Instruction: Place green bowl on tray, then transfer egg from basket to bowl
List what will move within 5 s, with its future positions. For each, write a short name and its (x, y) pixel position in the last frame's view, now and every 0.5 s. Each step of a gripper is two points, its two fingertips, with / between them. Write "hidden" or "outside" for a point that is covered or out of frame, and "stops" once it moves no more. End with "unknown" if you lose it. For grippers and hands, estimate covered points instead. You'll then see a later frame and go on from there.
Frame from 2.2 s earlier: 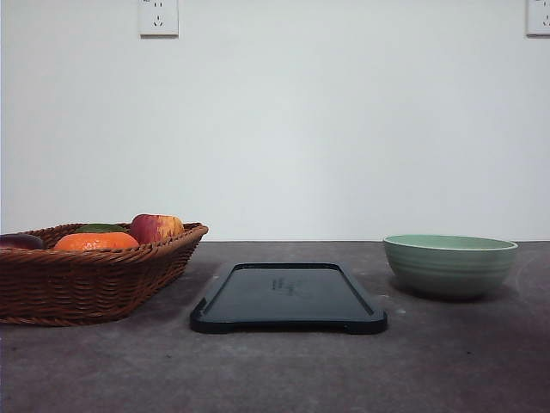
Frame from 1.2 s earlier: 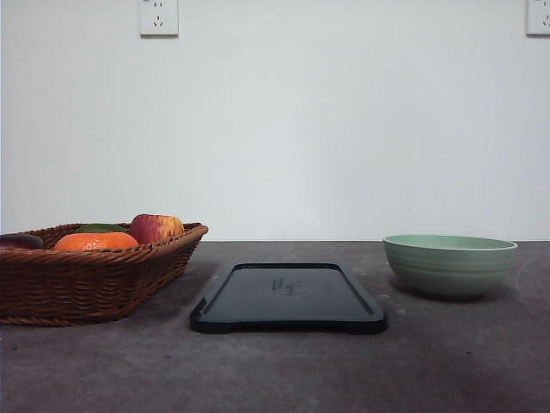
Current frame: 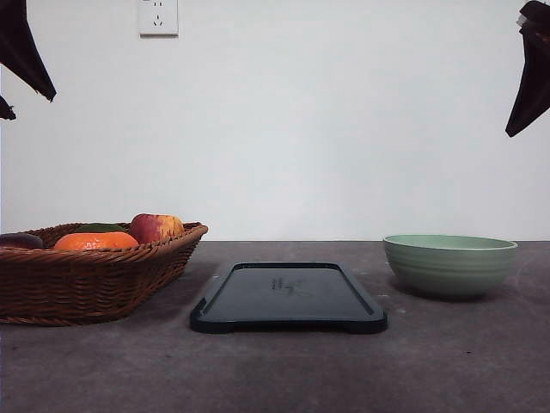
green bowl: (450, 266) (450, 266) (450, 266) (451, 265) (446, 245) (385, 182) (305, 198) (287, 244) (286, 258) stops
robot's right gripper: (509, 138)/(548, 149) (518, 134)/outside (505, 177)/(545, 187) (500, 249)/(524, 254) (511, 261)/(511, 261) (414, 166)/(414, 166) (329, 186)/(329, 186) (328, 248)/(330, 249) (323, 215)/(333, 217) (345, 173)/(355, 176) (426, 165)/(437, 168)

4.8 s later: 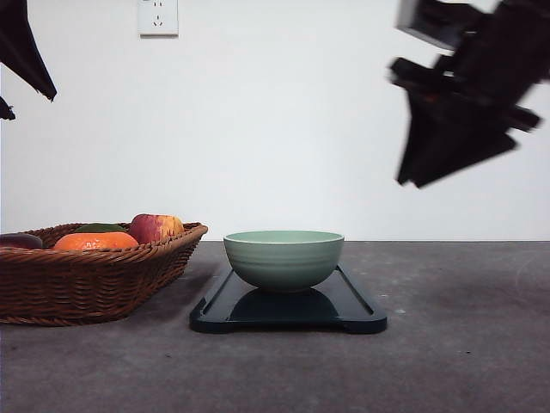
brown egg: hidden hidden hidden hidden hidden hidden (96, 215) (197, 125) (228, 170) (259, 214) (284, 250)
robot's left gripper: (20, 107)/(49, 93) (24, 104)/(54, 89) (84, 155)/(114, 147) (87, 233)/(123, 229) (88, 265)/(124, 262) (99, 269)/(117, 267) (104, 215)/(121, 213) (207, 122)/(221, 116) (280, 184)/(296, 178) (295, 235)/(312, 233) (293, 258)/(315, 257)
robot's right gripper: (396, 184)/(408, 187) (445, 136)/(456, 140) (440, 128)/(451, 132) (440, 129)/(451, 132) (440, 129)/(451, 132) (440, 129)/(452, 133) (441, 130)/(453, 134) (441, 130)/(453, 134) (443, 134)/(455, 138) (449, 142)/(461, 146) (450, 143)/(462, 147)

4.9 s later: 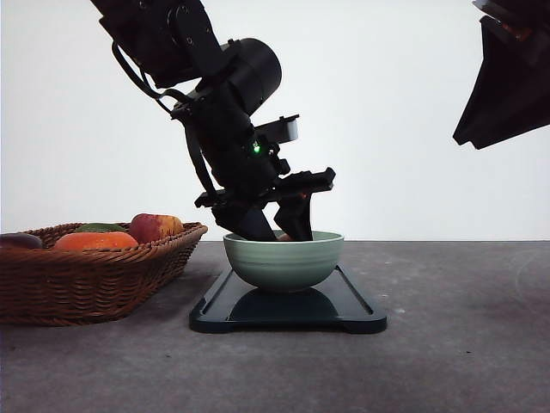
robot's left gripper: (295, 254)/(313, 253) (287, 262)/(313, 261) (281, 194)/(307, 189) (194, 127)/(220, 119) (47, 132)/(80, 120) (55, 125)/(55, 125) (54, 125)/(54, 125) outside outside stops
robot's right gripper: (450, 143)/(462, 147) (451, 144)/(462, 148) (455, 151)/(467, 154) (456, 152)/(468, 155) (456, 152)/(468, 155) (455, 152)/(455, 152) (451, 151)/(452, 151) (451, 151)/(452, 151) (451, 151)/(452, 151) (451, 151)/(452, 151) (509, 133)/(510, 133)

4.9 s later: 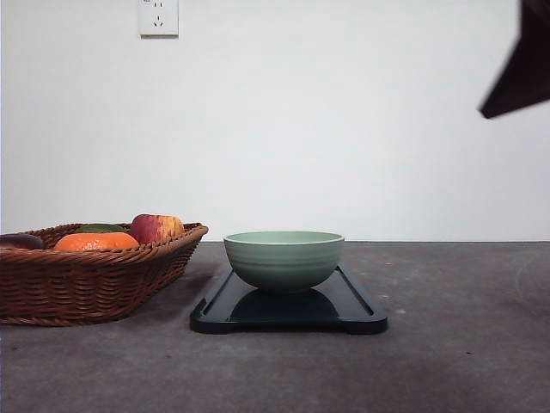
robot's right gripper: (477, 118)/(477, 118) outside outside stops

